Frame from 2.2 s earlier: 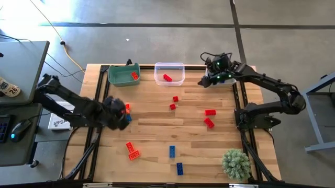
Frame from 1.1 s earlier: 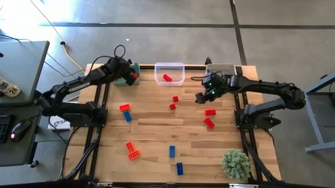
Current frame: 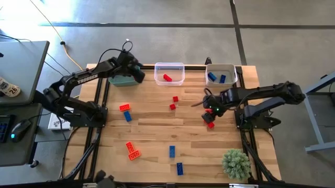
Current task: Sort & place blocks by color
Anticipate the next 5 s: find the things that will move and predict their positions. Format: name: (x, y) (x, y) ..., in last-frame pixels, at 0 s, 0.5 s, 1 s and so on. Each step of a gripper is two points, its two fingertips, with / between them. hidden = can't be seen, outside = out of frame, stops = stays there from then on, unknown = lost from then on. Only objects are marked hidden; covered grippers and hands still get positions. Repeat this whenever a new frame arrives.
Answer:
long red block: (209, 123) (209, 123) (209, 123) (208, 123) (199, 113) (188, 101) (183, 90) (177, 78) (174, 72) stops
robot's left gripper: (138, 71)/(142, 74) (150, 82)/(153, 85) (153, 91)/(156, 94) (153, 92)/(157, 95) (151, 85)/(155, 89) (150, 77)/(153, 81) (148, 73)/(151, 78) (147, 74)/(149, 79) (146, 76)/(148, 80) (138, 81)/(143, 86) (128, 95)/(133, 101)
robot's right gripper: (207, 120)/(213, 115) (210, 125)/(216, 120) (208, 126)/(213, 121) (209, 128)/(214, 123) (204, 125)/(207, 123) (185, 100)/(187, 99) (177, 68)/(179, 67) (171, 75)/(173, 74) (171, 74)/(176, 73) (167, 71)/(171, 69) (165, 62)/(169, 58)

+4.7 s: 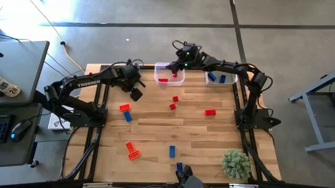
long orange block: (125, 108) (125, 108) (125, 108) (125, 108) (125, 108) (130, 103) (134, 85) (125, 77) (126, 78) (129, 80) (130, 82)
robot's left gripper: (131, 88)/(136, 94) (126, 99)/(131, 105) (124, 103)/(128, 109) (124, 104)/(128, 110) (126, 106)/(127, 109) (132, 102)/(133, 105) (138, 87)/(139, 90) (125, 72)/(127, 74) (122, 71)/(126, 75) (123, 80)/(128, 84) (125, 80)/(131, 85)
robot's right gripper: (165, 67)/(169, 64) (165, 58)/(169, 54) (167, 57)/(171, 54) (167, 57)/(171, 53) (165, 60)/(170, 56) (164, 65)/(169, 61) (161, 71)/(165, 67) (162, 85)/(167, 81) (171, 104)/(176, 100) (173, 124)/(178, 119) (176, 137)/(181, 132)

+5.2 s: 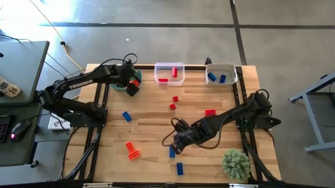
blue block: (180, 169) (180, 169) (181, 168) (182, 168) (183, 168) hidden hidden hidden (216, 66) (219, 64) (220, 64)
robot's left gripper: (127, 81)/(133, 87) (126, 92)/(131, 97) (125, 93)/(131, 99) (125, 93)/(131, 99) (125, 93)/(130, 99) (126, 94)/(130, 101) (128, 98)/(132, 105) (133, 100)/(137, 106) (131, 97)/(136, 104) (128, 91)/(133, 97) (128, 86)/(133, 91)
robot's right gripper: (175, 143)/(181, 138) (176, 163)/(183, 159) (176, 169)/(183, 166) (177, 170)/(183, 167) (179, 166)/(181, 163) (178, 135)/(181, 133) (186, 95)/(189, 93) (201, 71)/(204, 70) (213, 64)/(217, 63) (216, 63)/(219, 62) (217, 63)/(220, 62)

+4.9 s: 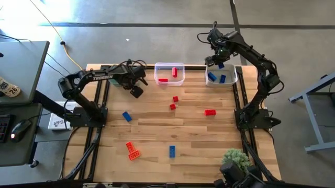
long red block: (210, 112) (210, 112) (210, 112) (210, 112) (210, 112) (210, 112) (210, 112) (210, 112) (210, 112) (208, 111) (196, 107)
blue block: (220, 64) (221, 66) (220, 69) (219, 72) (218, 76) stops
robot's left gripper: (127, 87)/(133, 91) (130, 87)/(136, 92) (133, 86)/(138, 91) (131, 82)/(136, 87) (131, 83)/(136, 89) (132, 84)/(136, 90) (136, 93)/(140, 99) (137, 96)/(140, 102) (136, 95)/(140, 101) (136, 94)/(140, 99) (137, 91)/(141, 97)
robot's right gripper: (217, 63)/(220, 62) (218, 66)/(221, 64) (216, 69)/(219, 68) (216, 70)/(222, 67) (215, 75)/(221, 72) (204, 86)/(209, 81) (194, 99)/(196, 93) (205, 108)/(204, 101) (211, 114)/(211, 108) (209, 117)/(209, 111) (199, 115)/(200, 112)

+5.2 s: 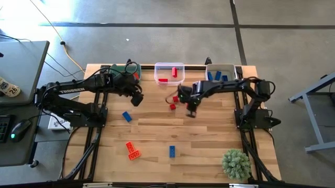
long red block: (191, 105) (172, 72) (175, 70) (175, 79) (177, 78) (177, 78) (177, 78) (177, 78) (177, 78) (177, 78) hidden
robot's left gripper: (139, 90)/(143, 95) (139, 86)/(144, 93) (138, 87)/(143, 93) (131, 93)/(137, 98) (132, 99)/(131, 107) (131, 108)/(126, 116) (131, 112)/(125, 118) (129, 111)/(123, 117) (126, 113)/(124, 117) (129, 111)/(127, 114) (140, 101)/(140, 104)
robot's right gripper: (189, 108)/(190, 105) (169, 75)/(171, 72) (171, 71)/(174, 69) (170, 69)/(174, 63) (168, 63)/(173, 56) (169, 64)/(174, 58) (169, 64)/(174, 58) (171, 66)/(176, 60) (172, 68)/(177, 63) (171, 81)/(175, 77) (164, 91)/(169, 86)

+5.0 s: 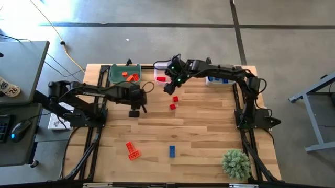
blue block: hidden hidden hidden (157, 91) (157, 89) (160, 88) (164, 87) hidden hidden hidden hidden
robot's left gripper: (140, 101)/(140, 104) (152, 95)/(153, 99) (157, 93)/(157, 96) (161, 87)/(161, 91) (162, 85)/(162, 89) (162, 83)/(161, 89) (161, 81)/(160, 88) (160, 80)/(162, 88) (159, 81)/(162, 88) (159, 82)/(163, 88) (160, 87)/(164, 93)
robot's right gripper: (164, 91)/(169, 86) (159, 91)/(165, 87) (159, 92)/(164, 89) (159, 94)/(164, 91) (159, 91)/(162, 90) (160, 91)/(162, 90) (166, 91)/(168, 90) (186, 82)/(188, 81) (210, 73)/(212, 72) (219, 75)/(221, 74) (219, 76)/(224, 74)

